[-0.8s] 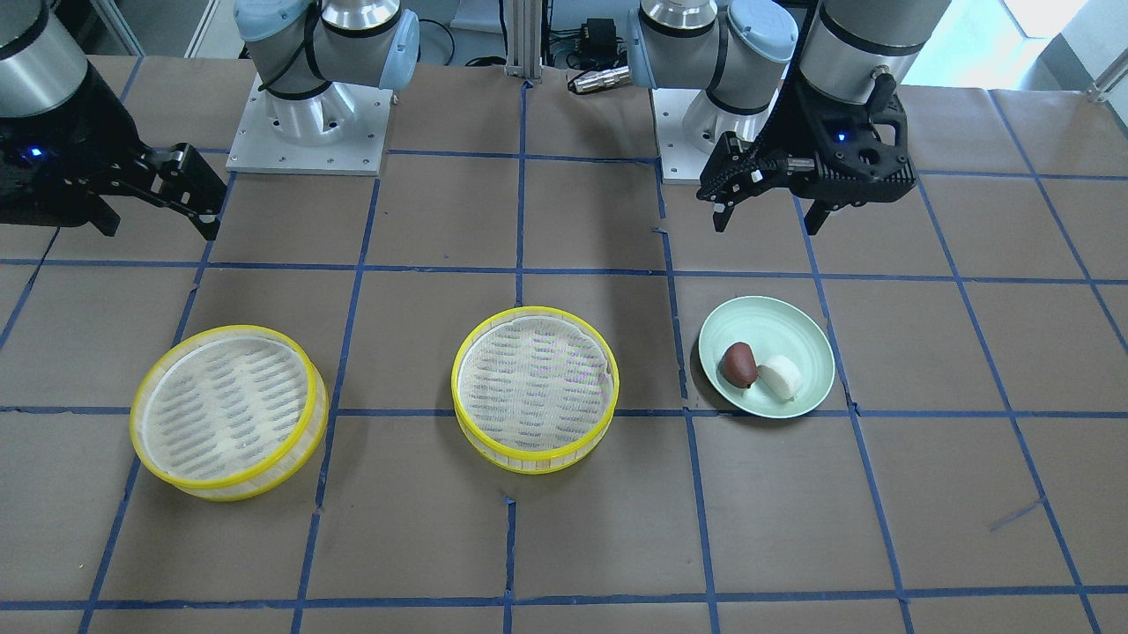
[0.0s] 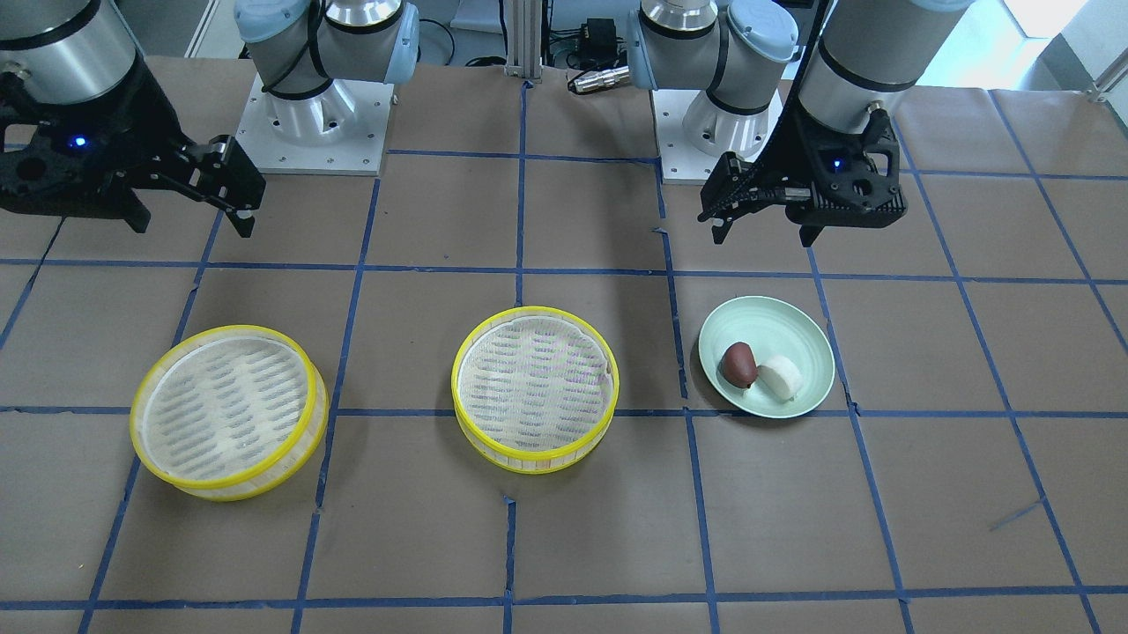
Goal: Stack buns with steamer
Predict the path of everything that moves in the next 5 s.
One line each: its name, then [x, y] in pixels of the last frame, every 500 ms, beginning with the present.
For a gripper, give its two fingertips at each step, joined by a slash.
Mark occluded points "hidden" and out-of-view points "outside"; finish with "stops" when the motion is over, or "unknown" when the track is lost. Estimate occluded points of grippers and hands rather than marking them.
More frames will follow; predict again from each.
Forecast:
yellow-rimmed steamer tray: [229, 412] [229, 412] [229, 412] [229, 412] [229, 412] [223, 407] [211, 397] [200, 386] [286, 380] [377, 375] [462, 369]
white bun: [781, 375] [781, 375] [781, 375] [781, 375] hidden hidden hidden [592, 396] [581, 400] [569, 405] [559, 409]
robot's left gripper: [799, 243]/[719, 241] [782, 313]/[709, 312] [798, 354]/[730, 355] [815, 369]/[755, 370] [799, 375]/[764, 376] [807, 377]/[800, 377] [736, 363]/[731, 363] [594, 382]/[589, 383] [588, 388]/[550, 392] [640, 390]/[572, 392] [778, 383]/[712, 379]
robot's right gripper: [247, 230]/[151, 226] [211, 296]/[125, 293] [243, 355]/[170, 355] [219, 385]/[147, 386] [182, 402]/[116, 405] [173, 403]/[129, 405] [153, 406]/[147, 406] [120, 388]/[113, 388] [112, 363]/[105, 363] [205, 363]/[198, 363] [391, 351]/[384, 350]

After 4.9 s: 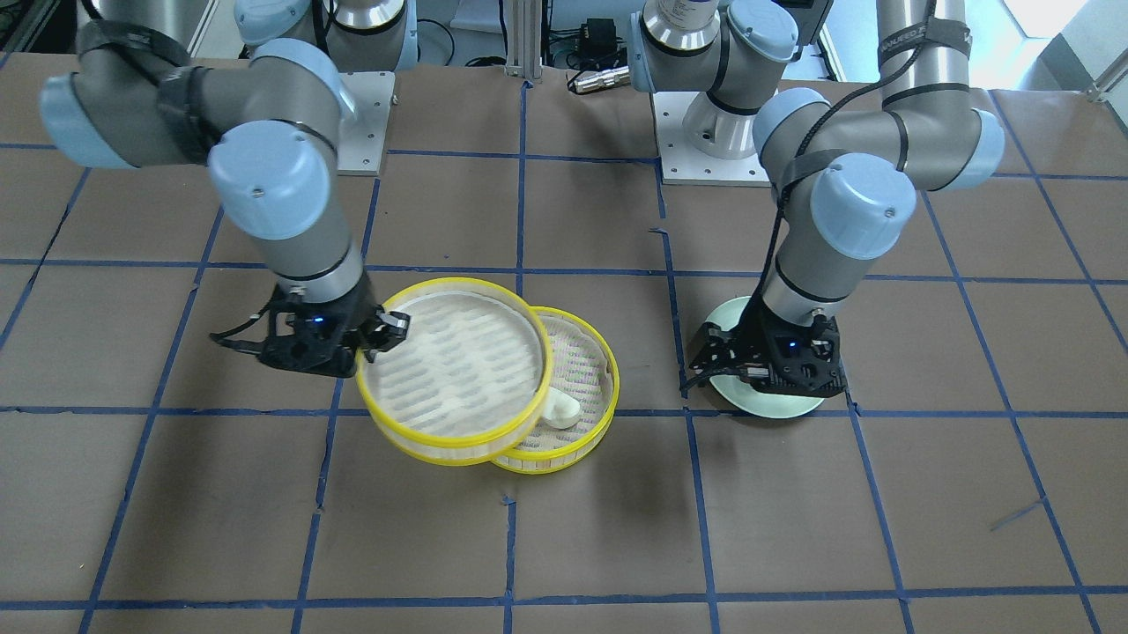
yellow-rimmed steamer tray: [455, 370] [505, 363] [540, 358] stops
brown bun: hidden hidden [758, 365] [777, 374] [747, 358] [682, 341] [597, 373] [573, 378] [546, 376] [519, 373] [518, 373]
robot's left gripper: [764, 387]/[696, 383] [788, 353]/[732, 349] [773, 357]/[740, 354] [780, 358]/[773, 358] [728, 328]/[722, 329] [671, 327]/[665, 328] [581, 367]/[574, 368] [589, 360]/[555, 365] [619, 353]/[554, 361] [743, 328]/[664, 326] [790, 262]/[705, 259]
robot's right gripper: [366, 354]/[359, 353] [459, 340]/[453, 339] [461, 346]/[454, 345] [460, 352]/[454, 351] [456, 356]/[449, 355] [456, 357]/[450, 357] [465, 366]/[429, 361] [403, 338]/[326, 326] [341, 201]/[252, 191] [319, 175]/[224, 171] [321, 183]/[225, 181]

